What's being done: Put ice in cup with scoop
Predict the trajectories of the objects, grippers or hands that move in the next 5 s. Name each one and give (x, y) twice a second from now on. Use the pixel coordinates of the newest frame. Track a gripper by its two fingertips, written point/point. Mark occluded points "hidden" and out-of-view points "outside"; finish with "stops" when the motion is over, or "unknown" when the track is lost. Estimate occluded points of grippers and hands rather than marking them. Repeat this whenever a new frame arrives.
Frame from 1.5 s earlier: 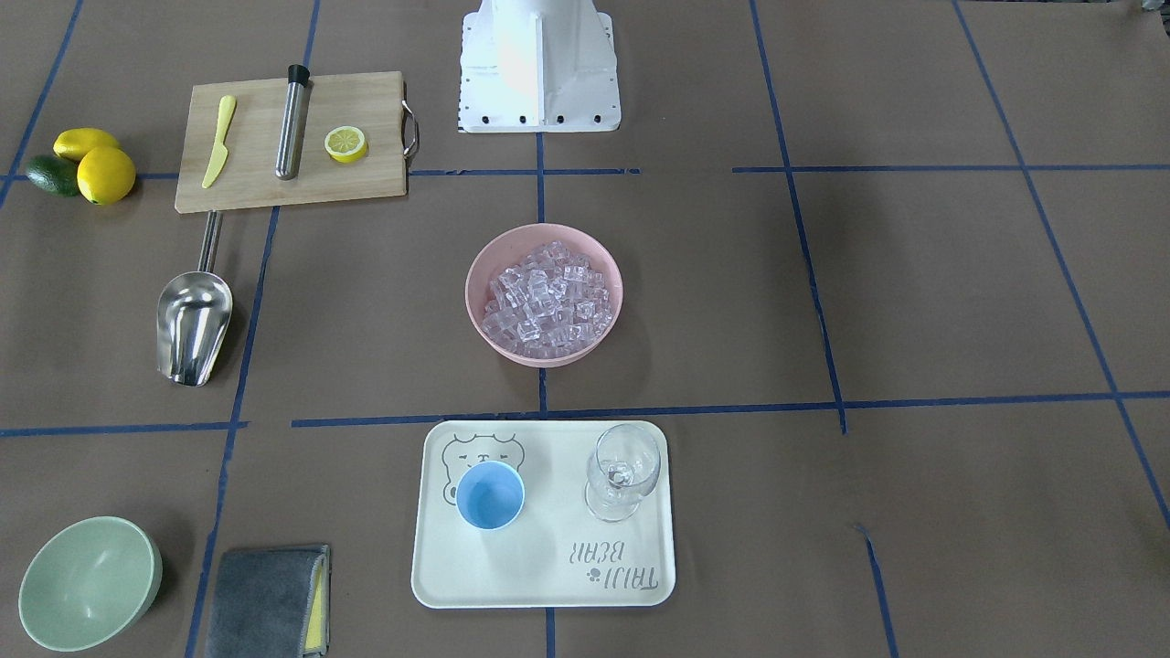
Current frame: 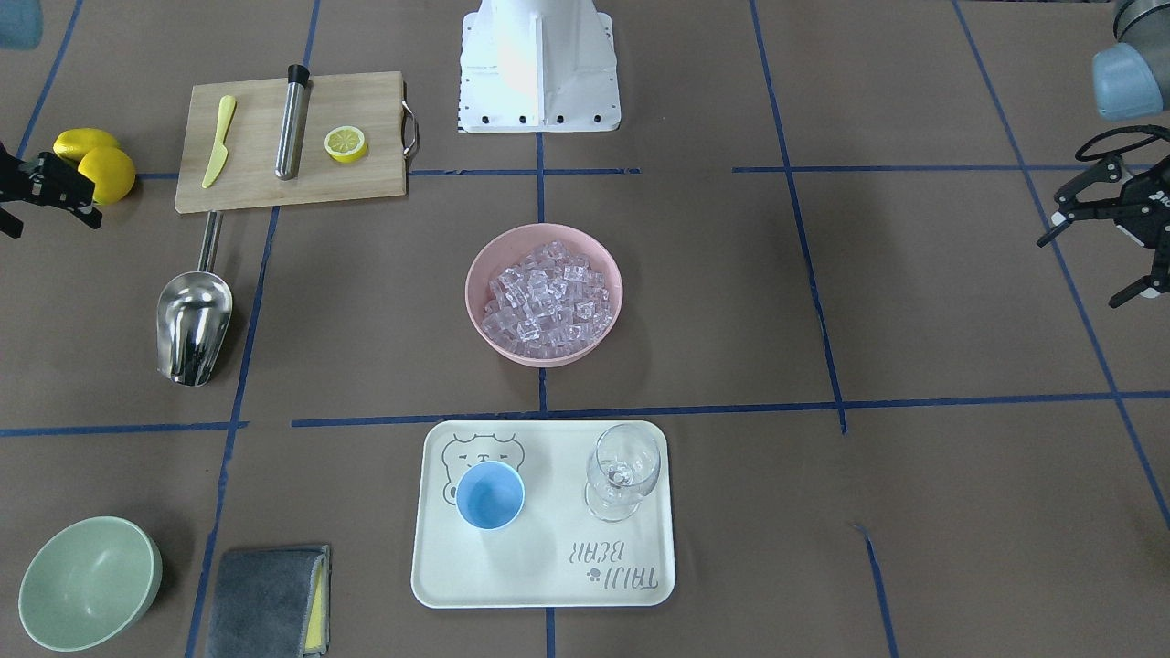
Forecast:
metal scoop: (196, 316) (196, 316) (196, 316) (196, 316) (202, 310) (210, 302) (252, 277) (297, 250) (353, 227) (426, 210) (446, 209)
robot's left gripper: (1116, 299)/(1048, 245) (1030, 308)/(978, 248) (1012, 308)/(963, 247) (1011, 307)/(962, 247) (1010, 308)/(961, 248) (977, 309)/(934, 248) (837, 326)/(811, 264) (698, 311)/(687, 254) (668, 302)/(660, 247) (660, 296)/(653, 242) (659, 295)/(652, 241)
robot's right gripper: (93, 225)/(20, 234) (175, 230)/(110, 233) (226, 239)/(169, 235) (245, 246)/(190, 242) (246, 252)/(209, 249) (241, 241)/(227, 241) (245, 221)/(230, 223) (256, 202)/(241, 209) (318, 183)/(306, 193) (381, 160)/(368, 171) (383, 142)/(370, 152)

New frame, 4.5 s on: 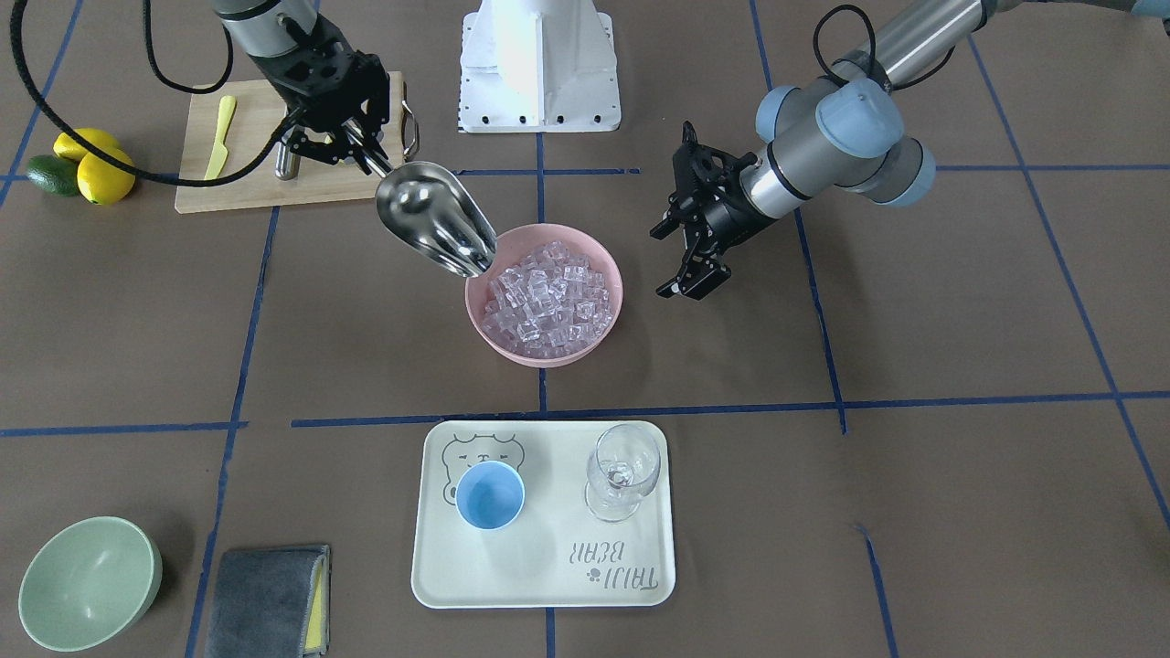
metal scoop: (426, 210) (446, 209) (466, 209) (476, 215) (485, 225) (493, 234) (497, 244) (500, 255) (502, 266) (505, 274) (508, 281)
robot's right gripper: (381, 160)/(369, 171) (383, 142)/(370, 152) (399, 143)/(389, 153) (420, 155)/(411, 166) (425, 167)/(417, 178) (437, 184)/(430, 195) (435, 200)/(428, 211) (435, 213)/(427, 224) (439, 229)/(431, 241) (440, 237)/(432, 248) (443, 245)/(435, 257)

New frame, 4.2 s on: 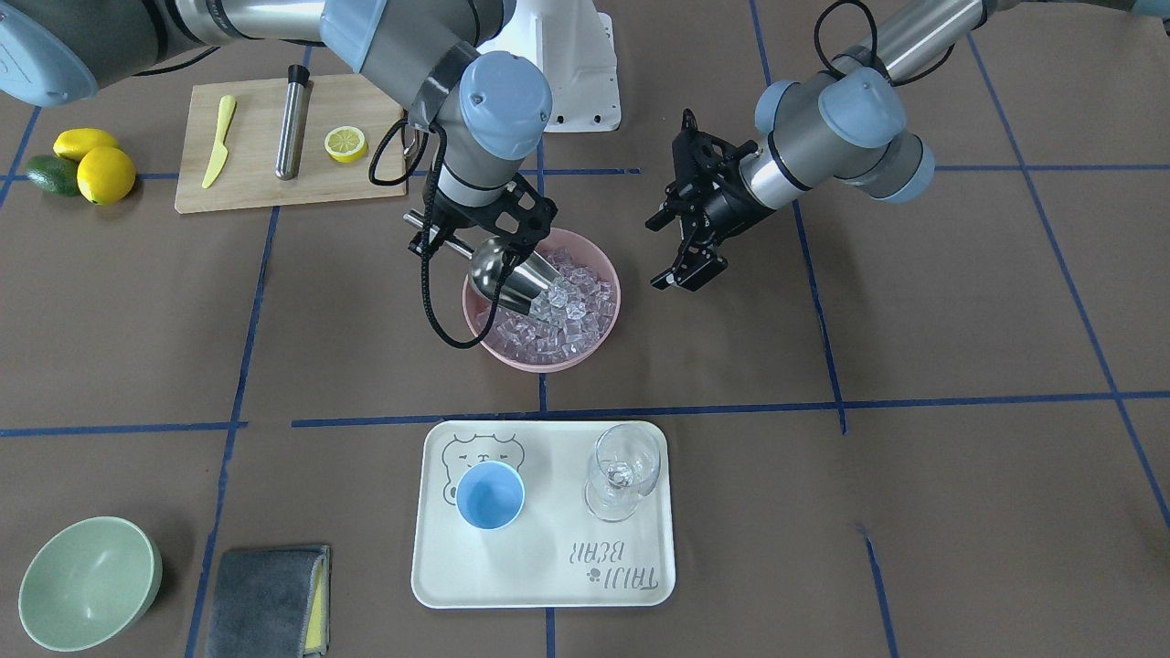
metal scoop: (503, 271) (506, 277) (510, 283) (506, 285) (494, 281) (482, 276) (463, 329) (444, 386) (425, 423) (409, 428) (398, 428)
clear ice cubes: (552, 302) (551, 306) (551, 310) (542, 312) (526, 310) (509, 309) (485, 355) (459, 405) (440, 440) (433, 452) (436, 459)
robot's right gripper: (440, 233)/(431, 244) (440, 243)/(432, 254) (444, 245)/(436, 257) (437, 236)/(428, 248) (429, 223)/(419, 234) (427, 229)/(416, 241) (401, 260)/(389, 271) (396, 326)/(381, 336) (369, 327)/(353, 338) (337, 324)/(321, 336) (331, 336)/(316, 349)

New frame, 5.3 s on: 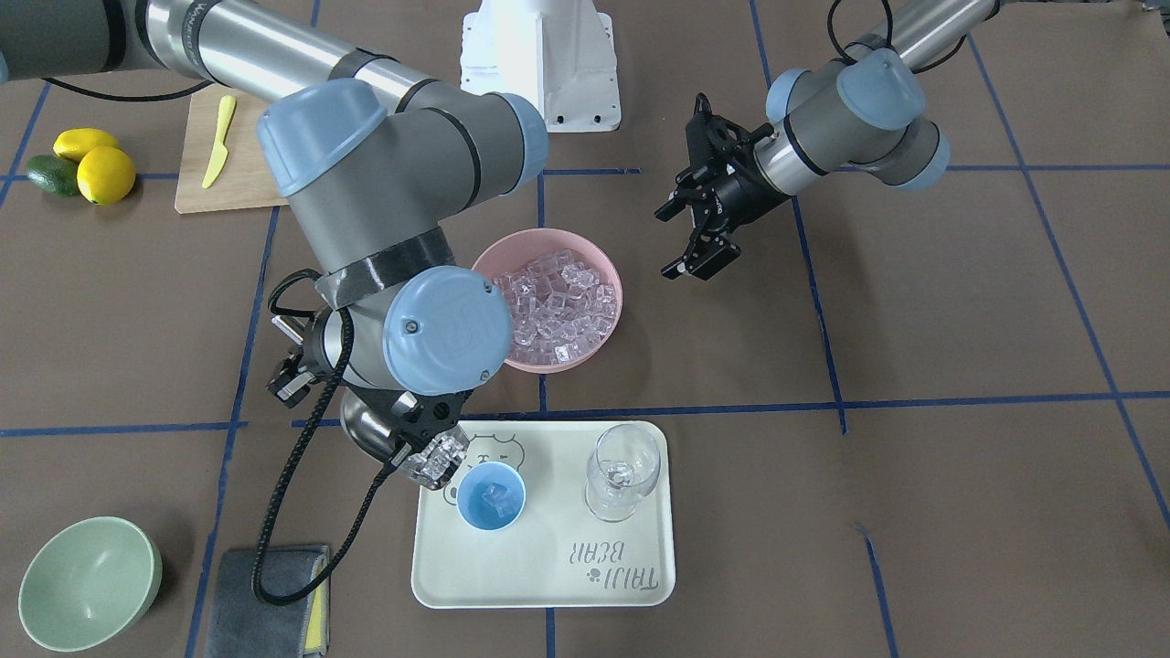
metal scoop: (391, 428) (392, 430) (393, 432) (351, 414) (261, 373) (170, 332) (160, 318) (162, 323) (167, 328) (173, 329) (177, 331)
clear ice cubes: (439, 464) (460, 478) (482, 492) (494, 499) stops
robot's left gripper: (664, 277)/(657, 223) (670, 275)/(663, 222) (682, 269)/(674, 218) (698, 282)/(688, 229) (761, 323)/(739, 268) (877, 364)/(833, 309) (975, 355)/(919, 305) (1001, 341)/(943, 293) (998, 340)/(941, 292) (987, 335)/(933, 285) (986, 335)/(931, 284)
robot's right gripper: (316, 339)/(302, 352) (307, 343)/(293, 358) (314, 341)/(300, 356) (303, 314)/(286, 325) (253, 263)/(234, 266) (207, 248)/(188, 246) (201, 242)/(185, 240) (201, 247)/(185, 246) (203, 254)/(187, 253) stops

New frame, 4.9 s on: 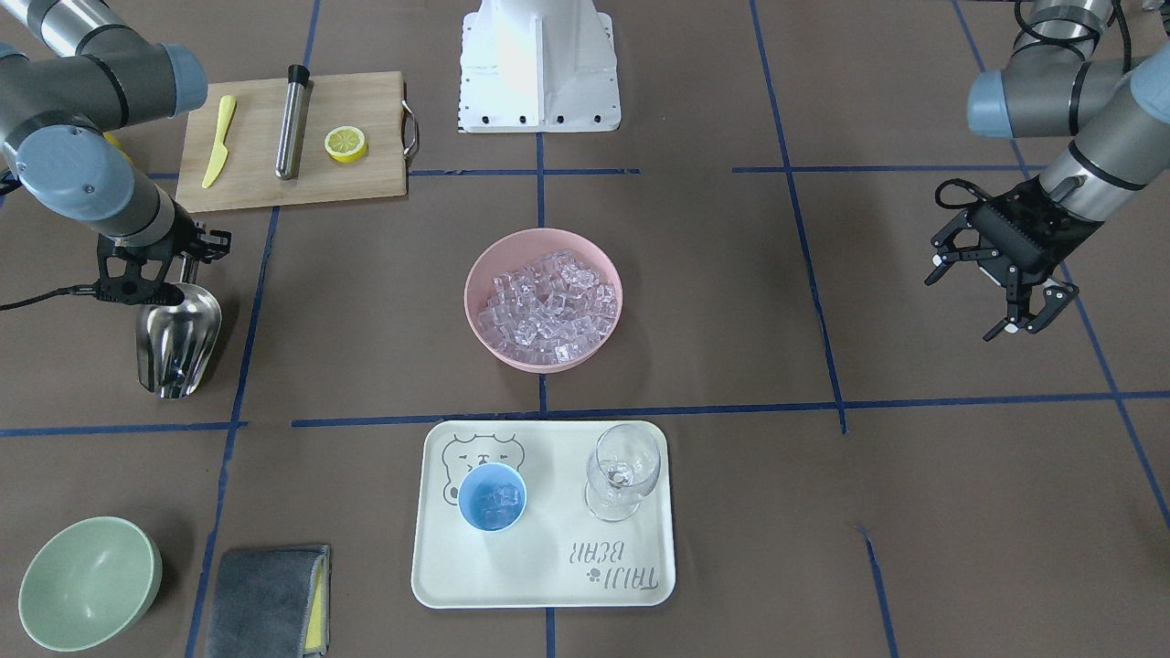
robot's left gripper: (986, 335)/(931, 284) (985, 335)/(931, 284) (988, 335)/(933, 284) (1053, 334)/(989, 288) outside/(1141, 283) outside outside outside outside stops
robot's right gripper: (211, 256)/(195, 255) (216, 253)/(200, 252) (228, 252)/(195, 250) (226, 251)/(160, 248) (143, 261)/(70, 256) outside outside outside outside stops

